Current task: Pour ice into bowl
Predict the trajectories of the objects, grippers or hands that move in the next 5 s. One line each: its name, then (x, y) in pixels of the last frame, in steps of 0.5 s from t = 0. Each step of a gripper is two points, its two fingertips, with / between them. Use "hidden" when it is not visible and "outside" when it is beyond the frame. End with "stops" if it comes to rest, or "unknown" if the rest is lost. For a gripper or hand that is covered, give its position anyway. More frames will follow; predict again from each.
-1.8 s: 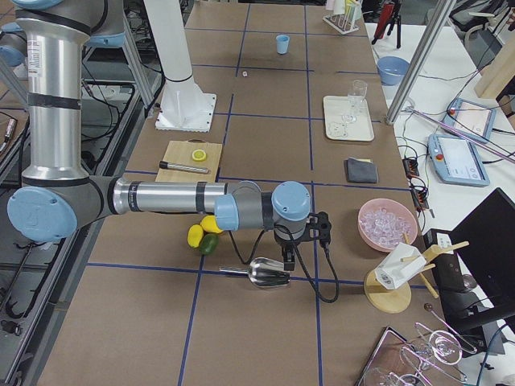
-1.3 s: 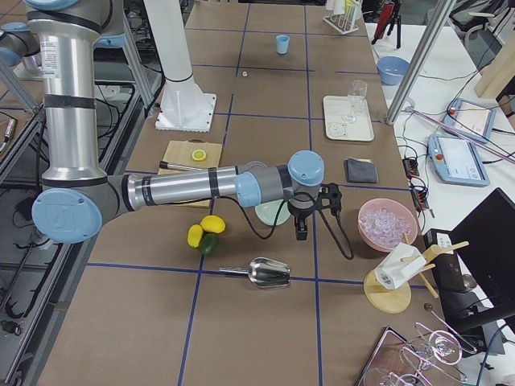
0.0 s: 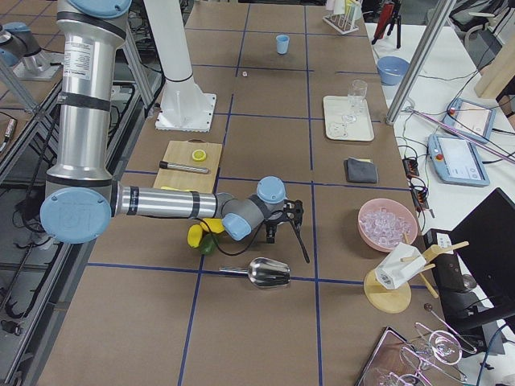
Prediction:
pale green bowl: (272, 211) (274, 210) (278, 180) (282, 147) (286, 113) (284, 99) (281, 89) stops
robot's left gripper: outside outside outside outside outside/(303, 4) (295, 13)/(292, 19) (287, 20)/(285, 28) (279, 30)/(278, 37) (275, 31)/(274, 39) (274, 36)/(274, 44) (278, 39)/(278, 48)
robot's right gripper: (272, 217)/(271, 238) (274, 218)/(274, 225) (275, 209)/(275, 210) (283, 170)/(283, 171) (283, 125)/(283, 126) (275, 98)/(275, 99) (276, 94)/(275, 95) (275, 93)/(275, 96) (278, 82)/(273, 94) (279, 77)/(274, 90) (279, 78)/(276, 90)

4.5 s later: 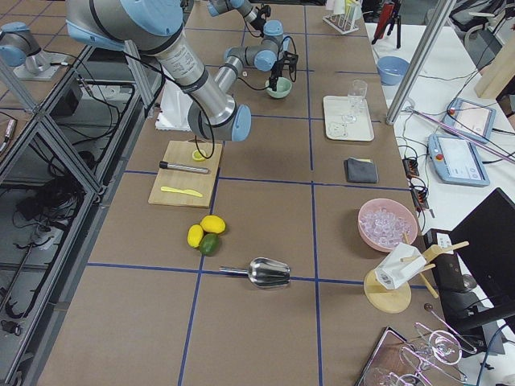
light blue cup: (282, 44) hidden hidden hidden hidden hidden hidden (289, 40) (293, 47) (292, 49) (288, 49)
robot's left gripper: (274, 36)/(273, 44) (278, 39)/(278, 47) (281, 39)/(280, 48) (282, 41)/(282, 50) (282, 42)/(283, 51) (284, 42)/(284, 50) (287, 40)/(288, 47) (292, 38)/(291, 46) (298, 47)/(296, 55) (300, 46)/(297, 57) (296, 43)/(293, 56)
robot's right gripper: (279, 78)/(274, 91) (279, 78)/(276, 90) (282, 78)/(279, 90) (284, 78)/(280, 91) (284, 78)/(280, 91) (284, 78)/(280, 90) (281, 85)/(277, 99) (276, 98)/(273, 112) (278, 103)/(274, 118) stops

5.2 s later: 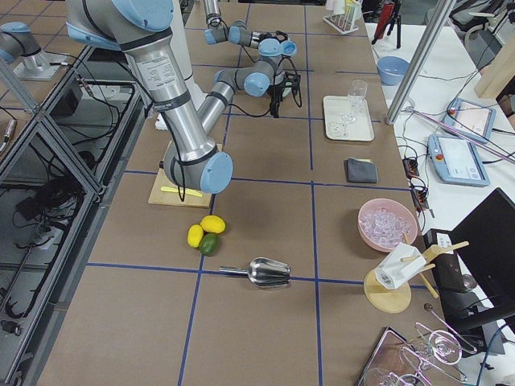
robot's left gripper: (294, 44)/(291, 56) (292, 49)/(288, 61) (292, 53)/(288, 64) (292, 53)/(289, 61) (292, 52)/(290, 59) (293, 51)/(290, 57) (293, 50)/(290, 56) (293, 48)/(290, 55) (292, 43)/(290, 52) (290, 46)/(285, 53) (286, 40)/(279, 50)
robot's right gripper: (280, 102)/(276, 117) (280, 102)/(276, 117) (280, 101)/(276, 116) (280, 101)/(276, 116) (280, 99)/(276, 114) (280, 98)/(276, 113) (280, 98)/(276, 113) (280, 98)/(276, 113) (281, 95)/(277, 110) stops

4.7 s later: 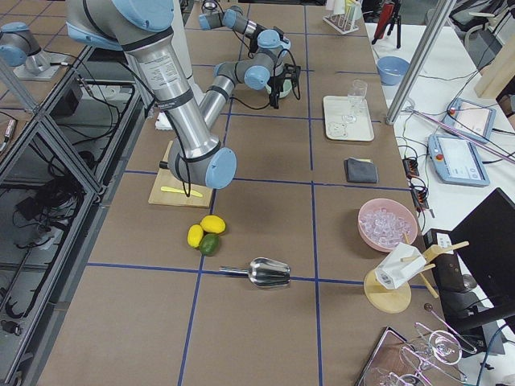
light blue cup: (282, 46) (279, 40) (278, 34) (279, 30) (279, 34) (280, 38) (280, 42) stops
robot's left gripper: (289, 43)/(282, 51) (284, 36)/(278, 47) (284, 28)/(279, 38) (284, 29)/(280, 37) (282, 34)/(280, 40) (283, 41)/(281, 47) (283, 41)/(282, 48) (282, 40)/(281, 47) (281, 39)/(279, 48) (280, 36)/(277, 44) (283, 29)/(281, 38)
robot's right gripper: (281, 93)/(276, 108) (280, 91)/(275, 106) (278, 90)/(273, 105) (277, 89)/(273, 105) (277, 88)/(272, 103) (275, 85)/(270, 100) (274, 84)/(269, 100) (273, 83)/(268, 98) (275, 82)/(270, 96) (279, 83)/(275, 96) (281, 85)/(276, 98)

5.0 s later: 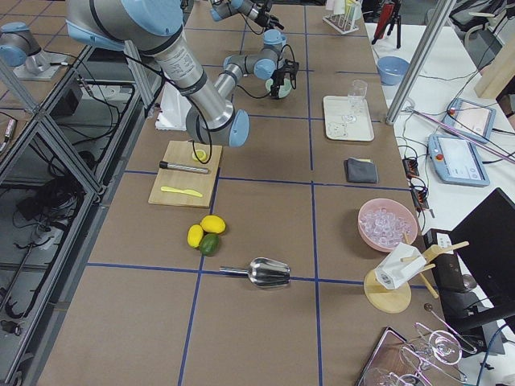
pale green bowl: (278, 88) (279, 86) (279, 85) (280, 90) (285, 122) (289, 153) (291, 177) (287, 190) (284, 203) (282, 208) (282, 208)
robot's left gripper: (284, 29)/(281, 38) (289, 22)/(286, 31) (294, 16)/(290, 25) (306, 15)/(302, 24) (316, 15)/(312, 26) (320, 13)/(316, 25) (320, 14)/(316, 25) (320, 14)/(316, 26) (318, 14)/(315, 26) (316, 4)/(311, 14) outside
robot's right gripper: (281, 86)/(276, 99) (279, 91)/(274, 103) (276, 97)/(276, 99) (281, 91)/(281, 92) (293, 108)/(293, 109) (296, 152)/(296, 153) (285, 201)/(285, 202) (283, 217)/(283, 220) (285, 211)/(284, 232) (291, 220)/(295, 246) (291, 220)/(296, 248)

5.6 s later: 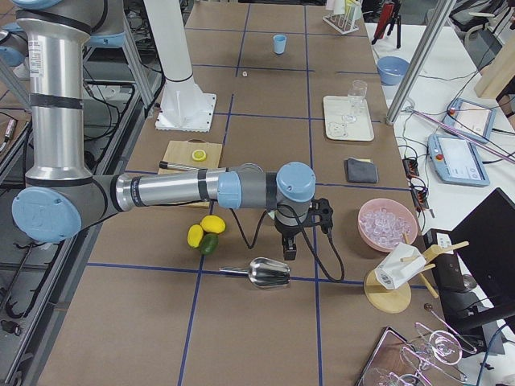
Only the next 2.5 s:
robot's right gripper: (284, 227)/(286, 255) (279, 232)/(281, 261) stops

